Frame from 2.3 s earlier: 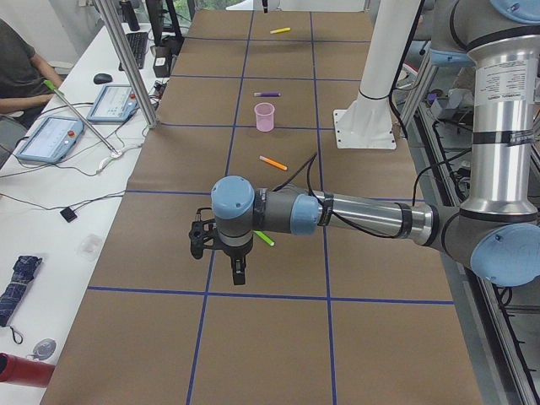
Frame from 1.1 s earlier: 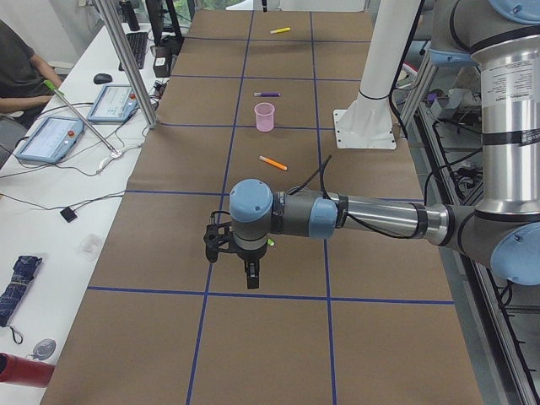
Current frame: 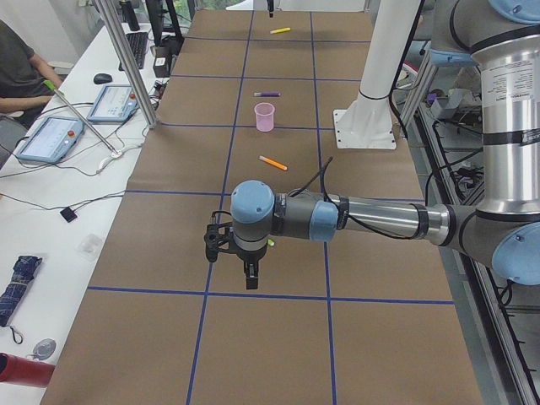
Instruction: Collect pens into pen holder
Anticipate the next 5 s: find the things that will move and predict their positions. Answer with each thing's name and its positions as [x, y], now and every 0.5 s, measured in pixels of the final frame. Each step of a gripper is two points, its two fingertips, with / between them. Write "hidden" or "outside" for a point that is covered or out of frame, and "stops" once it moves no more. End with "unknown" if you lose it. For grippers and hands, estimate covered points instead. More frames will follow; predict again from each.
robot's right gripper: [271, 18]/[270, 12] [273, 22]/[270, 15] [274, 27]/[272, 21] [276, 28]/[274, 22] [279, 29]/[276, 24] [280, 31]/[277, 26] [281, 33]/[278, 28] stops

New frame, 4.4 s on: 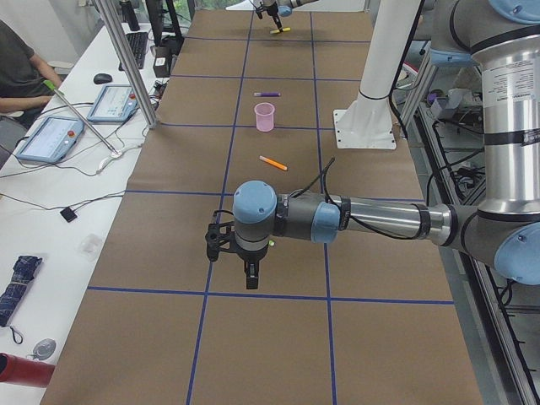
yellow pen: [280, 30] [274, 28] [268, 26] [261, 33] [255, 51] [252, 67] [255, 81] [257, 95] [261, 107] [263, 113] [263, 113]
robot's left gripper: [251, 284]/[251, 253] [251, 283]/[251, 253] [249, 281]/[250, 250] [248, 265]/[250, 235] [242, 241]/[249, 214] [236, 230]/[245, 205] [229, 230]/[239, 205] [227, 228]/[238, 204] [223, 223]/[234, 200] [214, 211]/[227, 191] [226, 213]/[242, 198]
robot's right gripper: [282, 34]/[280, 31] [280, 33]/[279, 32] [272, 31]/[272, 30] [257, 30]/[257, 29] [251, 50]/[252, 49] [254, 73]/[255, 73] [259, 87]/[261, 87] [256, 96]/[259, 95] [262, 101]/[265, 100] [263, 96]/[272, 92] [263, 77]/[272, 71]

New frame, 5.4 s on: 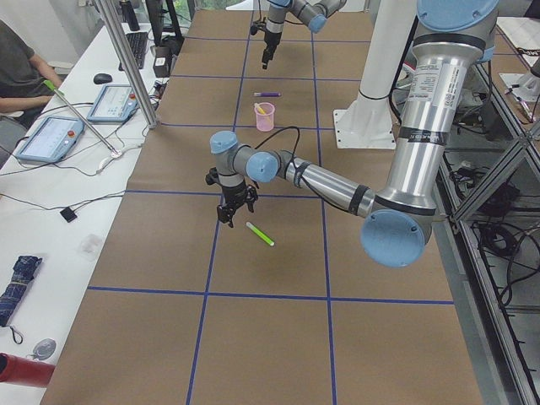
green pen: [260, 234] [260, 234] [260, 234] [260, 234] [260, 234] [260, 233] [255, 219] [248, 176] [246, 129] [246, 93] [253, 92]
robot's left gripper: [232, 226]/[251, 213] [239, 232]/[257, 217] [247, 237]/[264, 223] [251, 239]/[266, 226] [254, 239]/[265, 229] [257, 238]/[262, 233] [255, 227]/[258, 225] [243, 175]/[246, 173] [241, 118]/[244, 116] [245, 88]/[247, 87] [256, 88]/[259, 87]
robot's right gripper: [264, 71]/[270, 62] [261, 59]/[265, 51] [260, 56]/[264, 48] [260, 55]/[264, 47] [260, 55]/[264, 47] [260, 55]/[264, 47] [259, 54]/[263, 46] [257, 50]/[261, 43] stops

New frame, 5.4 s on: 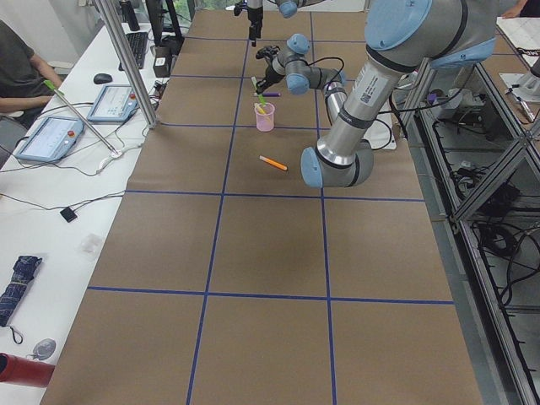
green pen: [258, 91] [261, 102] [263, 112] stops
robot's left gripper: [258, 93]/[260, 92] [260, 97]/[262, 96] [257, 96]/[265, 92] [239, 106]/[252, 97] [236, 136]/[248, 122] [239, 143]/[250, 129] stops
robot's right gripper: [254, 48]/[259, 40] [254, 48]/[259, 41] [254, 51]/[258, 44] [262, 69]/[266, 62] [269, 82]/[272, 76] [269, 85]/[271, 78] [268, 93]/[269, 85] [265, 98]/[266, 90] [267, 99]/[267, 94] [267, 97]/[267, 95] [263, 88]/[263, 86]

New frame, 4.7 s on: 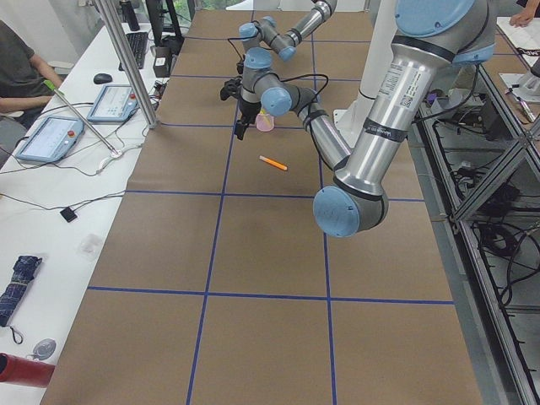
robot's left gripper: [240, 139]/[251, 125] [241, 140]/[252, 125] [241, 139]/[252, 124] [241, 140]/[252, 126] [241, 140]/[252, 125] [241, 139]/[252, 125] [241, 140]/[252, 126] [242, 146]/[253, 132] [254, 154]/[265, 143] [254, 157]/[267, 147] [261, 160]/[274, 149]
robot's right gripper: [267, 96]/[267, 94] [261, 84]/[262, 82] [262, 84]/[263, 83] [260, 86]/[262, 85] [260, 91]/[262, 91] [262, 96]/[264, 95] [261, 95]/[270, 92] [260, 73]/[269, 68] [258, 44]/[264, 36] [261, 25]/[262, 18] [263, 22]/[264, 15]

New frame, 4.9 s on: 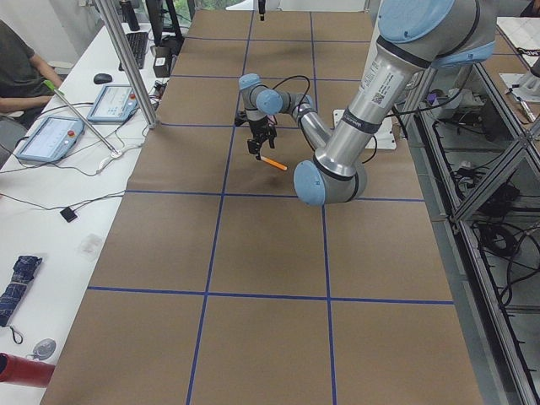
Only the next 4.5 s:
orange pen: [273, 163] [273, 163] [273, 163] [273, 163] [273, 163] [273, 163] [273, 163] [273, 164] [266, 140] [260, 115]
robot's left gripper: [260, 160]/[273, 150] [267, 162]/[278, 152] [268, 164]/[277, 155] [269, 166]/[276, 159] [270, 166]/[276, 160] [270, 166]/[276, 160] [270, 166]/[275, 160] [271, 166]/[275, 162] [271, 158]/[273, 156] [260, 124]/[262, 122]

